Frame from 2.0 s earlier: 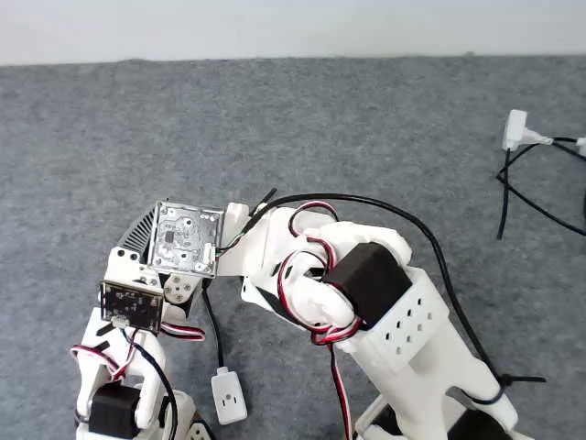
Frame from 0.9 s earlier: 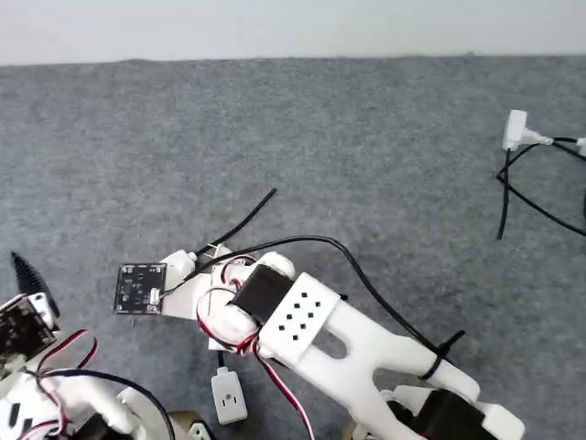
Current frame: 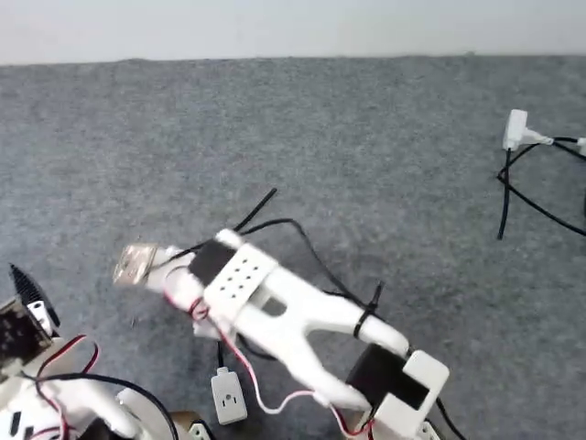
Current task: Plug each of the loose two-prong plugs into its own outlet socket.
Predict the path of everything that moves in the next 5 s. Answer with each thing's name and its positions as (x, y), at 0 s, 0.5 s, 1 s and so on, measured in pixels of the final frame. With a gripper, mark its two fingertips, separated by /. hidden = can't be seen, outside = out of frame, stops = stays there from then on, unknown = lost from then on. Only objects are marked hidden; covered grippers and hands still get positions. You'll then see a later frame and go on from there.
white outlet socket with black cord: (223, 367) (223, 367) (223, 367) (223, 367) (223, 367) (223, 367) (223, 367) (223, 367) (227, 368) (233, 368) (242, 363)
white two-prong plug with black cord: (236, 323) (242, 383) (245, 389) (247, 395) (249, 398) (248, 397) (247, 396) (249, 387) (249, 387) (253, 374) (259, 364)
left gripper: (11, 264)/(18, 276) (0, 258)/(0, 272) (0, 260)/(0, 275) (0, 261)/(0, 277) (0, 264)/(1, 282) (0, 269)/(2, 289) (0, 274)/(3, 297) (5, 299)/(9, 324) (0, 304)/(0, 324) (0, 304)/(0, 324) (0, 305)/(0, 330)
right gripper: (212, 311)/(220, 298) (216, 375)/(223, 362) (220, 382)/(226, 369) (223, 388)/(229, 375) (225, 392)/(230, 379) (224, 390)/(230, 377) (223, 388)/(229, 375) (224, 379)/(231, 367) (224, 379)/(231, 367) (230, 366)/(237, 353) (236, 355)/(244, 342)

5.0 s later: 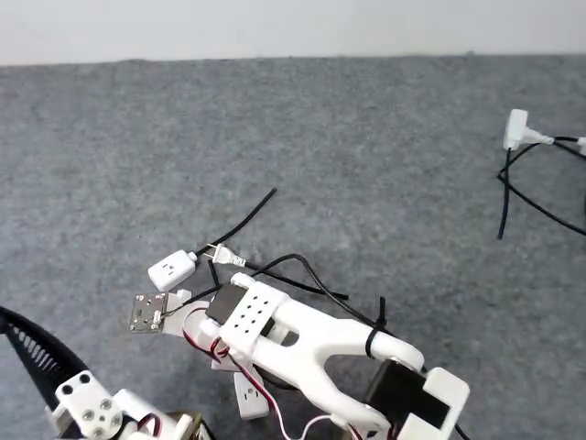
white outlet socket with black cord: (242, 363) (272, 346) (277, 339) stops
white two-prong plug with black cord: (259, 364) (276, 332) hidden hidden hidden (342, 351) (343, 347) stops
left gripper: (0, 305)/(0, 330) (0, 306)/(4, 333) (0, 302)/(5, 329) (0, 300)/(5, 326) (0, 299)/(5, 326) (0, 299)/(4, 326) (0, 296)/(2, 322) (0, 292)/(0, 316) stops
right gripper: (236, 355)/(244, 342) (256, 323)/(265, 311) (270, 337)/(276, 324) (283, 352)/(285, 339) (295, 358)/(292, 345) (307, 364)/(299, 352) (311, 365)/(301, 353) (311, 361)/(300, 350) (312, 363)/(300, 352) stops

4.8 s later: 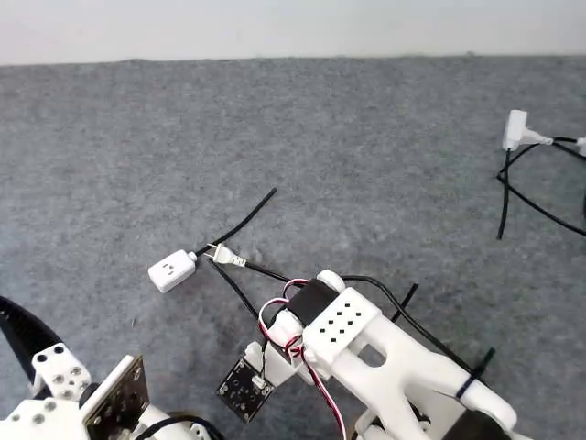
white outlet socket with black cord: (277, 339) (278, 341) (278, 341) (277, 342) (276, 341) (273, 342) (271, 343) (267, 347) (261, 356) (255, 365) (261, 364)
white two-prong plug with black cord: (342, 344) (351, 344) (357, 343) (354, 342) (355, 341) (351, 343) (348, 345) (343, 350) (337, 358) (331, 367) (325, 380)
right gripper: (312, 367)/(300, 357) (317, 365)/(305, 355) (319, 363)/(307, 353) (315, 364)/(303, 354) (314, 362)/(302, 352) (311, 366)/(299, 356) (308, 370)/(296, 360) (303, 376)/(292, 366) (297, 386)/(286, 376) (291, 396)/(280, 386) (290, 401)/(278, 391)

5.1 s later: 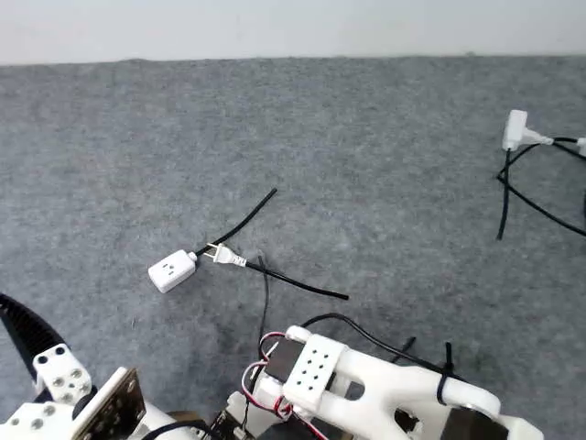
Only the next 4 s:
left gripper: (0, 289)/(0, 312) (0, 289)/(0, 312) (28, 282)/(50, 299) (56, 275)/(100, 286) (83, 269)/(150, 273) (117, 280)/(174, 280) (128, 302)/(184, 307) stops
right gripper: (290, 401)/(277, 391) (302, 407)/(277, 388) (332, 364)/(326, 344) (362, 321)/(375, 300) (392, 279)/(424, 256) (394, 286)/(439, 269) (389, 301)/(421, 291) (397, 322)/(425, 314) (405, 324)/(431, 318)

